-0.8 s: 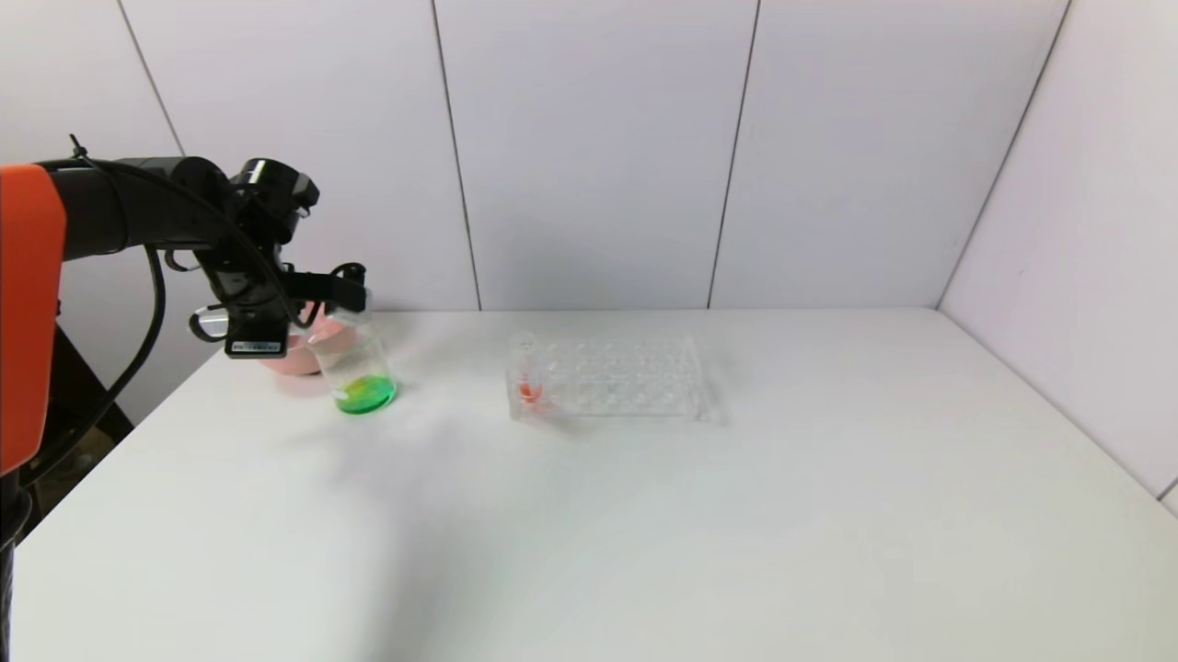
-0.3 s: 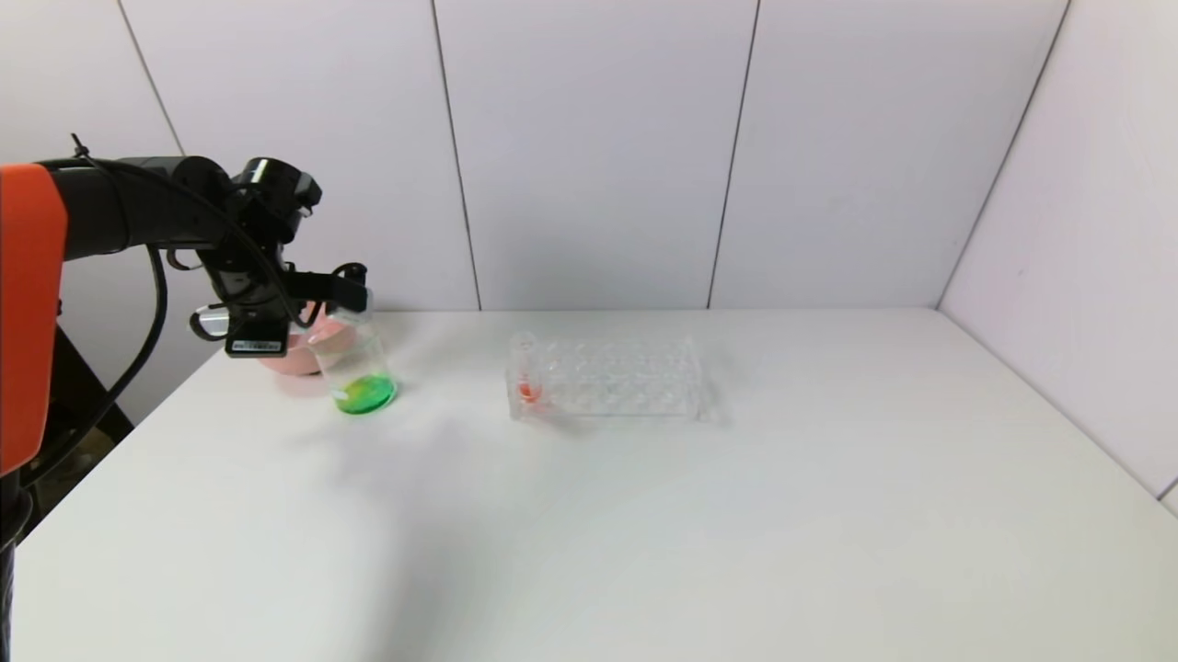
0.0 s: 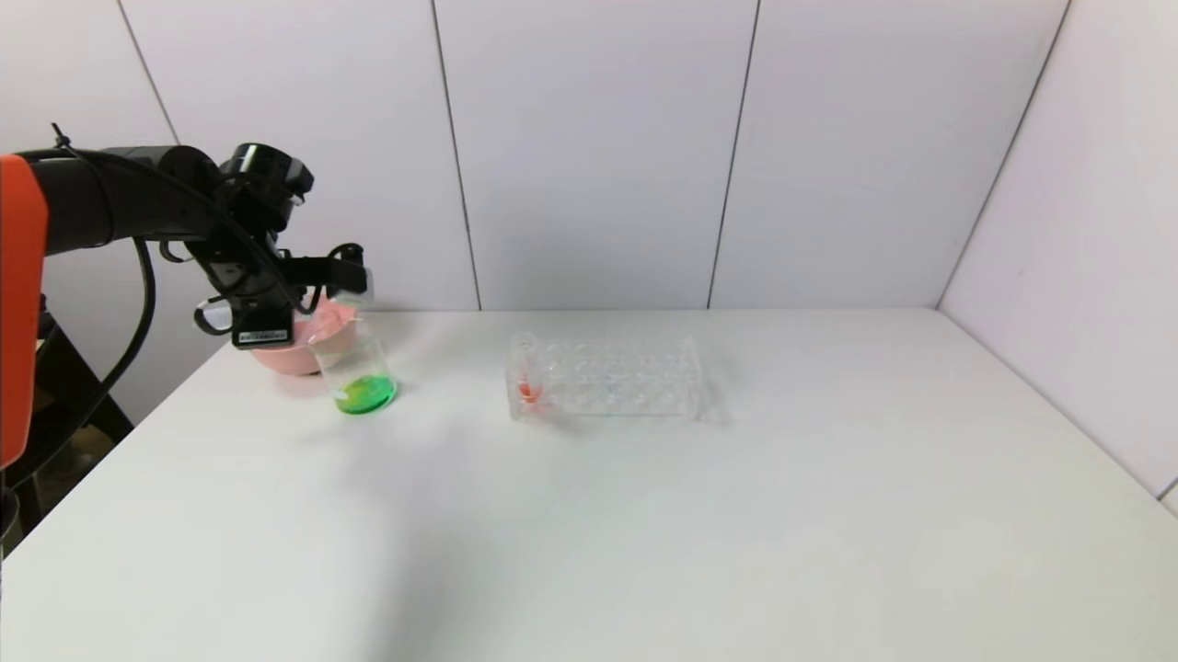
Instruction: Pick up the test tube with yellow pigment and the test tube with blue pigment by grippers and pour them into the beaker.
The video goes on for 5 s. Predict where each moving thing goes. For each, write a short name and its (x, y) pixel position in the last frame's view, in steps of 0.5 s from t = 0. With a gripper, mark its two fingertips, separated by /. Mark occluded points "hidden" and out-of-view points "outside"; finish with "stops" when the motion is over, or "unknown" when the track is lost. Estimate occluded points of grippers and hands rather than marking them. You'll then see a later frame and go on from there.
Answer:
clear test tube: (289, 300) (272, 283) (245, 257) (269, 263) (292, 313) (296, 326) stops
robot's left gripper: (283, 312)/(284, 332) (295, 267)/(309, 280) (271, 231)/(288, 236) (279, 245)/(296, 245) (277, 250)/(303, 251) (263, 246)/(321, 248) (233, 203)/(298, 207) (125, 127)/(213, 136) outside outside outside

